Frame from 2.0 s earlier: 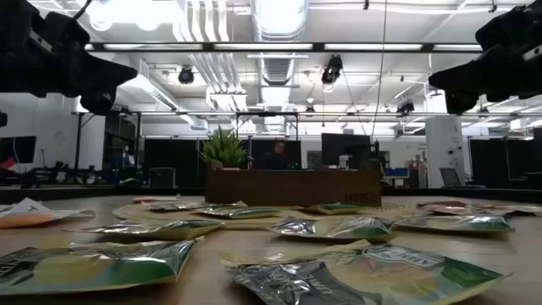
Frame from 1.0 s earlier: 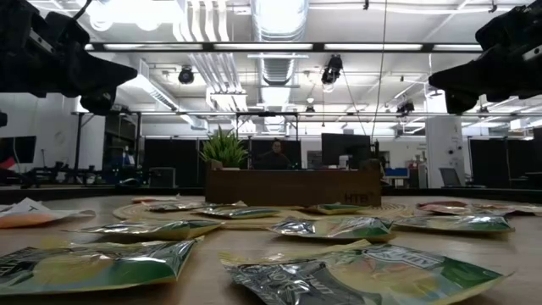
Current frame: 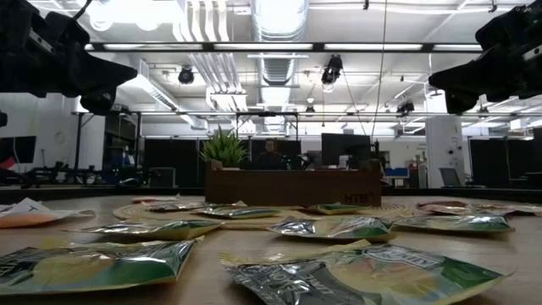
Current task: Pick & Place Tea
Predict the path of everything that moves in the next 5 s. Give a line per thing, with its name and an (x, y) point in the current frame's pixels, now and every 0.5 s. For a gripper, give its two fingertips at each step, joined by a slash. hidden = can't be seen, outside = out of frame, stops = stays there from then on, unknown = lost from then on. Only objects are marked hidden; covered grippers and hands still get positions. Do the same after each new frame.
robot's right gripper: (430, 81)/(429, 82) (429, 80)/(428, 81) (428, 38)/(426, 40) outside outside outside outside outside outside outside outside

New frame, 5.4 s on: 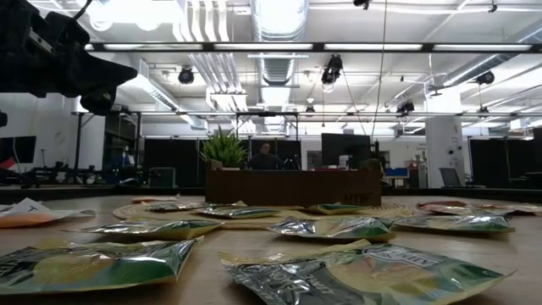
red-orange tea packet: (442, 205) (442, 205) (442, 205) (442, 205) (442, 205) (442, 205) (442, 205) (441, 204) (436, 203) (430, 200) (409, 186)
robot's right gripper: (354, 8)/(354, 8) (375, 50)/(375, 50) (397, 91)/(397, 91) (421, 127)/(420, 128) (428, 146)/(424, 149) (435, 169)/(429, 174) (438, 188)/(431, 190) (444, 202)/(436, 202) (443, 210)/(438, 209) (435, 207)/(434, 207) (411, 184)/(411, 184)

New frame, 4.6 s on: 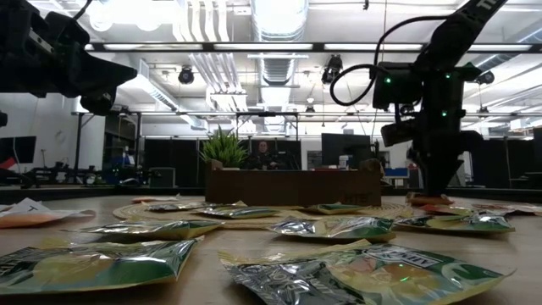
red-orange tea packet: (429, 200) (404, 182) (374, 133) (349, 117) (338, 132) (338, 139) (340, 145) (342, 151) (342, 160) (338, 179) (337, 182)
robot's right gripper: (432, 205)/(432, 204) (407, 177)/(407, 177) (378, 131)/(378, 131) (349, 114)/(349, 114) (338, 126)/(338, 126) (337, 133)/(337, 133) (340, 140)/(340, 140) (344, 143)/(344, 143) (350, 152)/(348, 149) (351, 153)/(347, 147) (351, 134)/(347, 129)

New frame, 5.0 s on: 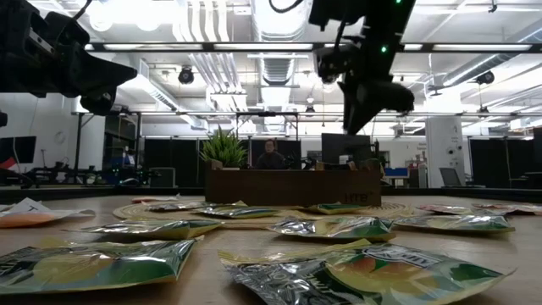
orange-yellow tea packet: (506, 208) (506, 208) (506, 208) (506, 208) (506, 208) (506, 208) (506, 208) (509, 208) (514, 208) (519, 205) (482, 165)
robot's right gripper: (351, 134)/(347, 129) (408, 114)/(398, 115) (483, 135)/(469, 140) (514, 151)/(525, 152) (514, 172)/(535, 172) (523, 195)/outside (519, 198)/outside (528, 205)/outside (535, 211)/outside (540, 210)/outside (491, 171)/(491, 171)

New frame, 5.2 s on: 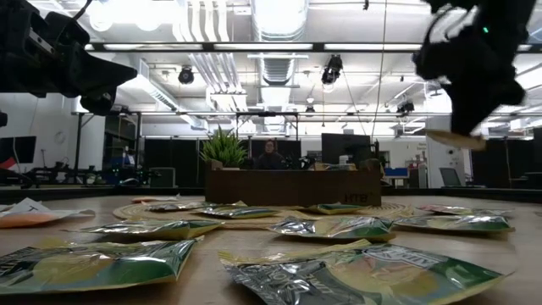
orange-yellow tea packet: (456, 139) (415, 135) (374, 130) (348, 130) (347, 136) (346, 141) (345, 146) (343, 151) (342, 157) (340, 166) (339, 176)
robot's right gripper: (453, 141)/(453, 141) (386, 108)/(386, 108) (347, 112)/(347, 112) (345, 127)/(345, 127) (343, 133)/(343, 133) (342, 138)/(342, 138) (332, 130)/(332, 130) (337, 142)/(337, 142) (338, 146)/(338, 146) (337, 147)/(337, 146) (339, 150)/(338, 144)

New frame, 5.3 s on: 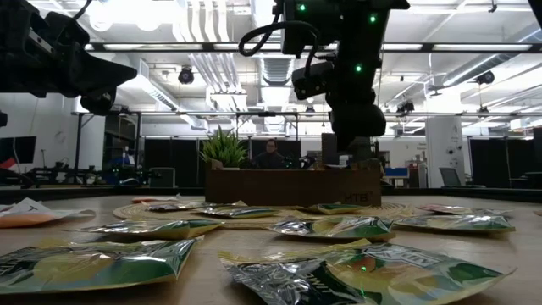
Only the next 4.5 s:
robot's right gripper: (341, 147)/(340, 141) (369, 121)/(368, 118) (438, 118)/(437, 117) (476, 116)/(489, 116) (491, 121)/(512, 120) (477, 136)/(499, 137) (486, 170)/(511, 169) (467, 123)/(488, 124) (451, 104)/(469, 107) (472, 112)/(484, 112)

